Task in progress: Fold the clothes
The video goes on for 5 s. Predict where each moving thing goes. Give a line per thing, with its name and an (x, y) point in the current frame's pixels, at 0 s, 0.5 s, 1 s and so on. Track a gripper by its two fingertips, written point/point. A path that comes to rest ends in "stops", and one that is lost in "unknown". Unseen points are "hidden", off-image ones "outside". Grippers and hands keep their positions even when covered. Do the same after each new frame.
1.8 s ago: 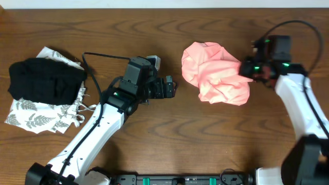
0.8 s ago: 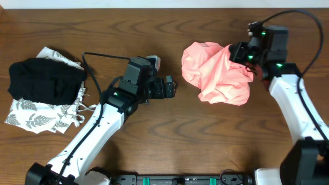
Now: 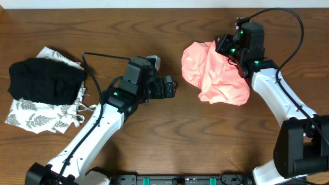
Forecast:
pink garment: (215, 73) (216, 73) (216, 73) (217, 73) (223, 73) (238, 77) stops
robot's left gripper: (156, 84)/(178, 84) (155, 85)/(177, 85) (155, 85)/(177, 85) (155, 85)/(177, 85) (155, 85)/(177, 85) (161, 83)/(183, 85) (193, 82)/(213, 83) (202, 87)/(219, 84) (204, 82)/(221, 78) (214, 83)/(230, 81) (219, 85)/(223, 84)
robot's right gripper: (216, 38)/(220, 40) (228, 54)/(237, 55) (219, 67)/(225, 67) (219, 66)/(219, 66) (269, 54)/(269, 54) (286, 59)/(286, 59) (285, 62)/(285, 62) (285, 62)/(285, 62) (285, 62)/(285, 62) (284, 61)/(284, 61) (275, 60)/(275, 60)

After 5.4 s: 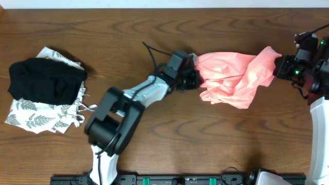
robot's left gripper: (203, 80)/(204, 80) (205, 79)/(214, 78) (202, 75)/(212, 74) (197, 73)/(208, 72) (188, 73)/(189, 73) (158, 33)/(160, 32) (199, 77)/(212, 75) (204, 71)/(205, 71) (194, 74)/(205, 72) (203, 76)/(210, 75) (188, 56)/(188, 56)
robot's right gripper: (277, 60)/(277, 60) (276, 61)/(276, 61) (276, 62)/(276, 62) (275, 63)/(275, 63) (276, 64)/(276, 64) (278, 67)/(278, 67) (277, 67)/(277, 67) (277, 67)/(277, 67) (277, 67)/(277, 67) (276, 66)/(276, 66) (275, 69)/(275, 69)

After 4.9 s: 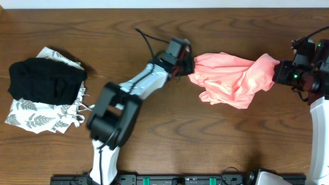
pink garment: (233, 79) (232, 80) (231, 80) (232, 80) (224, 76) (215, 76) (223, 88) stops
robot's left gripper: (192, 64)/(192, 64) (182, 36)/(187, 36) (193, 76)/(210, 74) (202, 72)/(203, 72) (184, 45)/(184, 45) (155, 33)/(156, 33) (162, 56)/(171, 57) (180, 91)/(193, 90) (189, 92)/(192, 92) (171, 71)/(171, 71) (158, 64)/(172, 62)
robot's right gripper: (276, 67)/(276, 67) (273, 74)/(273, 74) (274, 74)/(274, 74) (274, 74)/(274, 74) (274, 74)/(274, 74) (281, 67)/(281, 67) (281, 70)/(281, 70) stops

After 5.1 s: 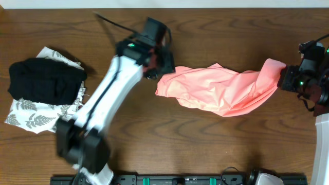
pink garment: (223, 89) (223, 89) (224, 89) (219, 86) (211, 80) (205, 82) (203, 92) stops
robot's left gripper: (161, 72)/(175, 70) (176, 89)/(192, 87) (181, 93)/(187, 92) (177, 73)/(178, 73) (148, 37)/(149, 37) (123, 39)/(124, 39) (128, 45)/(129, 45) (174, 79)/(185, 81) (201, 110)/(215, 120) (205, 110)/(217, 123) (202, 103)/(202, 103)
robot's right gripper: (282, 71)/(282, 71) (282, 72)/(282, 72) (283, 72)/(283, 72) (283, 72)/(283, 72) (283, 74)/(283, 74) (271, 62)/(271, 62) (274, 65)/(274, 65) (274, 66)/(274, 66) stops

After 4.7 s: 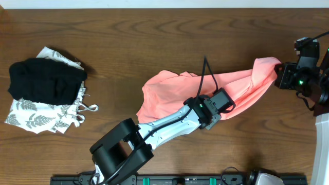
pink garment: (203, 95) (205, 94) (206, 89) (207, 92) (208, 94) stops
robot's left gripper: (203, 107)/(211, 114) (189, 90)/(190, 90) (172, 56)/(172, 57) (163, 60)/(173, 64) (192, 84)/(202, 88) (198, 91)/(208, 93) (204, 90)/(214, 92) (205, 92)/(215, 94) (208, 94)/(218, 97) (205, 90)/(216, 93) (211, 95)/(214, 95)

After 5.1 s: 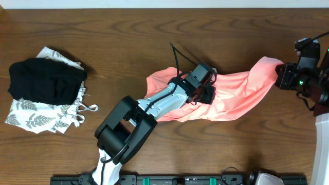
robot's left gripper: (211, 95)/(213, 95) (206, 90)/(207, 91) (199, 92)/(208, 93) (199, 98)/(208, 98) (201, 91)/(213, 93) (205, 95)/(217, 97) (210, 96)/(222, 98) (213, 98)/(221, 99) (212, 99)/(216, 101) (208, 93)/(217, 95) (209, 95)/(217, 97)

